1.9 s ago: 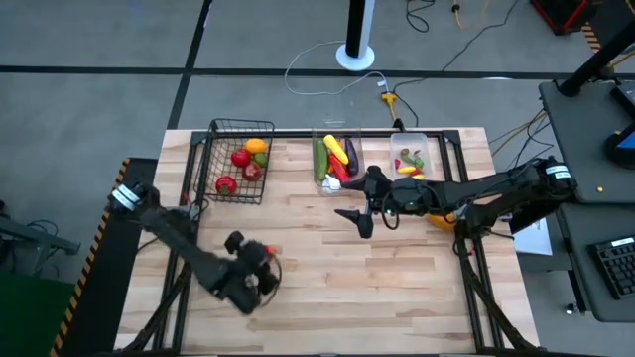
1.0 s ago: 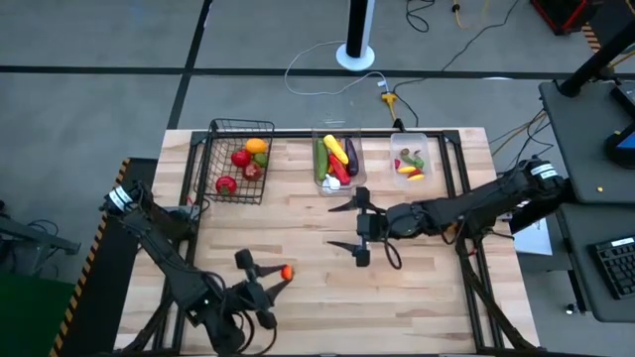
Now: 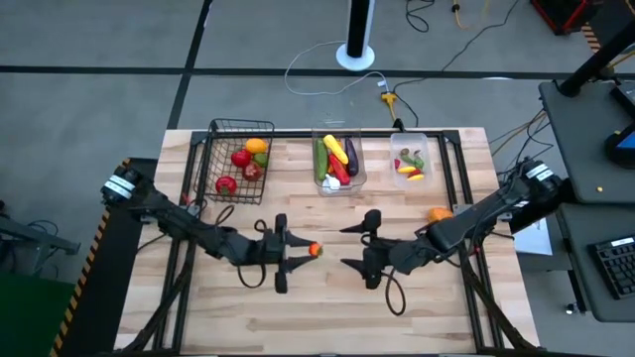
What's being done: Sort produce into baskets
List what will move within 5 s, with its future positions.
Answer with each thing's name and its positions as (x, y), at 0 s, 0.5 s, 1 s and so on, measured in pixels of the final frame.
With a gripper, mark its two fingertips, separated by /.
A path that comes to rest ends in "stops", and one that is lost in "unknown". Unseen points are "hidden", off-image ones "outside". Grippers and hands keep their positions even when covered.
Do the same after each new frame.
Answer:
small red strawberry: (316, 250) (314, 252) (313, 255) (314, 256) (314, 257) (317, 257) (321, 253) (327, 249) (336, 237) (337, 236) (322, 251)
robot's left gripper: (317, 246)/(318, 257) (315, 249)/(315, 258) (315, 251)/(316, 260) (316, 253)/(316, 262) (317, 254)/(316, 263) (317, 254)/(317, 264) (317, 252)/(317, 264) (309, 250)/(311, 268) (298, 244)/(302, 261) (300, 239)/(303, 258) (309, 244)/(313, 262)
robot's right gripper: (342, 258)/(341, 231) (319, 265)/(320, 241) (314, 269)/(313, 253) (314, 266)/(313, 255) (314, 264)/(313, 254) (314, 265)/(313, 252) (314, 262)/(313, 254) (327, 246)/(327, 238) (341, 233)/(342, 225) (337, 240)/(338, 232) (322, 257)/(320, 248)

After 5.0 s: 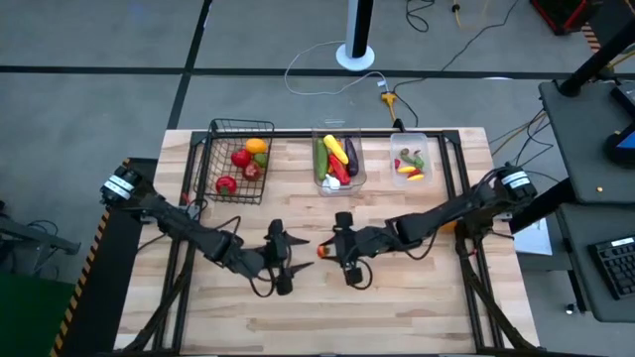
small red strawberry: (322, 251) (316, 256) (316, 253) (316, 251) (316, 250) (316, 248) (311, 238) (296, 212) hidden hidden hidden
robot's left gripper: (309, 244)/(313, 262) (316, 249)/(317, 268) (319, 242)/(320, 260) (319, 241)/(320, 254) (323, 241)/(322, 260) (323, 244)/(323, 254) (322, 243)/(322, 251) (268, 178)/(273, 183) (240, 169)/(247, 174) (242, 171)/(253, 180) (278, 203)/(285, 215)
robot's right gripper: (322, 257)/(320, 248) (315, 259)/(313, 250) (314, 258)/(312, 249) (314, 254)/(313, 246) (314, 252)/(313, 246) (314, 253)/(313, 245) (316, 246)/(316, 235) (318, 229)/(321, 217) (318, 227)/(320, 214) (318, 224)/(322, 211) (322, 226)/(327, 212)

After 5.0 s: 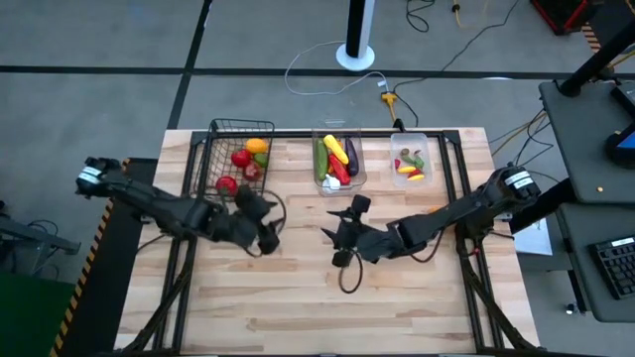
orange bell pepper: (440, 218) (440, 218) (440, 218) (440, 218) (443, 220) (443, 222) (434, 225) (408, 220) (376, 203) (344, 186) (338, 180)
robot's left gripper: (278, 203)/(285, 215) (287, 218)/(293, 231) (290, 207)/(297, 221) (290, 205)/(297, 219) (290, 206)/(297, 219) (291, 205)/(297, 219) (291, 205)/(297, 219) (292, 209)/(299, 223) (291, 213)/(298, 227) (290, 215)/(298, 228) (271, 203)/(280, 214)
robot's right gripper: (322, 226)/(327, 212) (382, 228)/(389, 216) (422, 230)/(431, 215) (434, 228)/(446, 211) (436, 225)/(446, 207) (435, 229)/(441, 212) (435, 230)/(440, 215) (378, 237)/(381, 224) (342, 223)/(342, 207) (336, 188)/(343, 174) (336, 185)/(343, 170)

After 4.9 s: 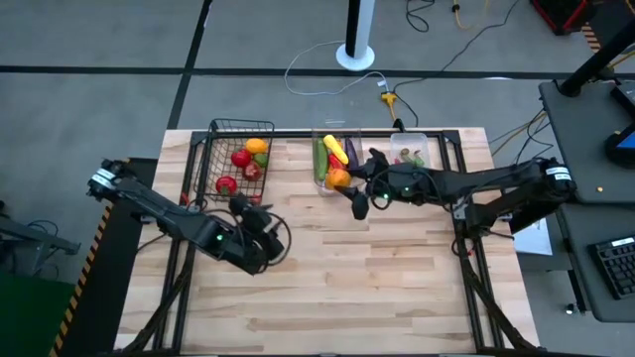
orange bell pepper: (337, 178) (342, 188) (343, 186) (339, 177) (336, 169) (347, 135) stops
robot's left gripper: (276, 208)/(285, 220) (271, 212)/(278, 225) (293, 233)/(293, 246) (282, 194)/(283, 205) (265, 176)/(267, 186) (264, 174)/(267, 183) (265, 171)/(269, 180) (270, 176)/(274, 185) (275, 181)/(278, 189) (277, 178)/(280, 186) (267, 173)/(269, 183)
robot's right gripper: (336, 186)/(343, 172) (340, 195)/(346, 181) (341, 194)/(348, 180) (337, 184)/(343, 170) (334, 176)/(341, 162) (340, 142)/(351, 131) (340, 143)/(352, 132) (336, 144)/(349, 130) (342, 191)/(349, 174) (339, 215)/(343, 195) (348, 213)/(348, 190)

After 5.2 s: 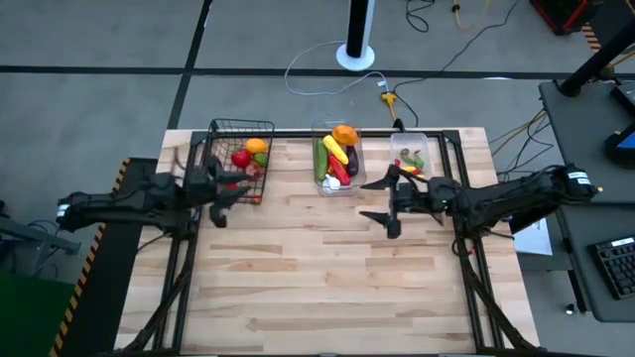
robot's left gripper: (252, 177)/(253, 186) (232, 180)/(232, 190) (239, 189)/(239, 199) (247, 195)/(246, 205) (248, 196)/(247, 205) (248, 196)/(247, 205) (248, 196)/(247, 205) (248, 196)/(247, 205) (248, 196)/(247, 205) (248, 196)/(248, 206) (242, 190)/(241, 201)
robot's right gripper: (359, 210)/(359, 188) (383, 207)/(383, 184) (396, 208)/(396, 185) stops

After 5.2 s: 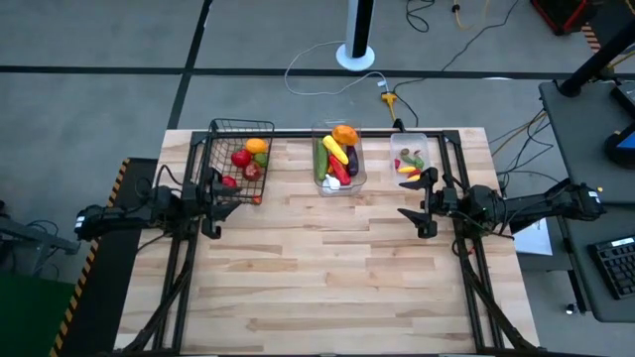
robot's left gripper: (243, 191)/(242, 201) (249, 194)/(250, 204) (250, 202)/(249, 212) stops

